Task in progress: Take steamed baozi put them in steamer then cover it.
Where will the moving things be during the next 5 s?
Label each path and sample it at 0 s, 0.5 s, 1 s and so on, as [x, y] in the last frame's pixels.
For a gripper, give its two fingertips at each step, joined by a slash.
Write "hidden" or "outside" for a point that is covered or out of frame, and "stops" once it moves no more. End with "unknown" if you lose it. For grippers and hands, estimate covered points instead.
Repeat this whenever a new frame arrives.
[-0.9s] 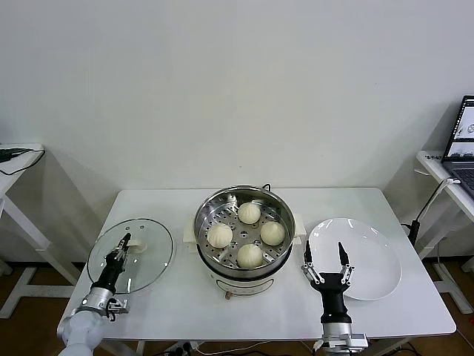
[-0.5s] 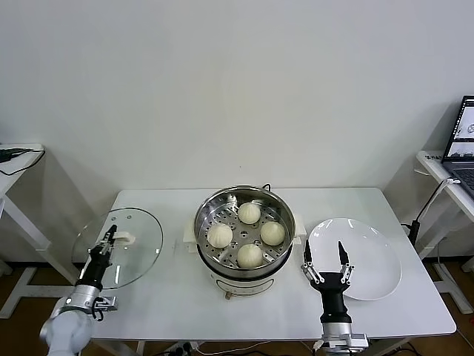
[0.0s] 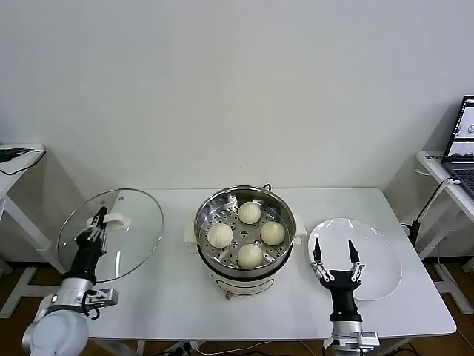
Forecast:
glass lid with white handle: [110, 234] [158, 223] [205, 220] [234, 220] [244, 223] [245, 226] stops
robot's left gripper: [104, 208]/[106, 211] [149, 193]/[151, 196] [199, 188]/[200, 191] [229, 189]/[230, 192] [241, 192]/[241, 195] [244, 196]/[244, 199] [244, 198]/[244, 201] [243, 199]/[243, 206] [233, 202]/[235, 221] [171, 199]/[194, 220] [115, 213]/[152, 225]
robot's right gripper: [353, 243]/[321, 241] [365, 243]/[332, 239] [374, 246]/[339, 242] [375, 248]/[341, 244] [373, 248]/[339, 244] [371, 248]/[337, 244] [367, 248]/[333, 244] [363, 247]/[330, 244] [359, 245]/[326, 243] [360, 240]/[326, 237] [358, 233]/[324, 231]

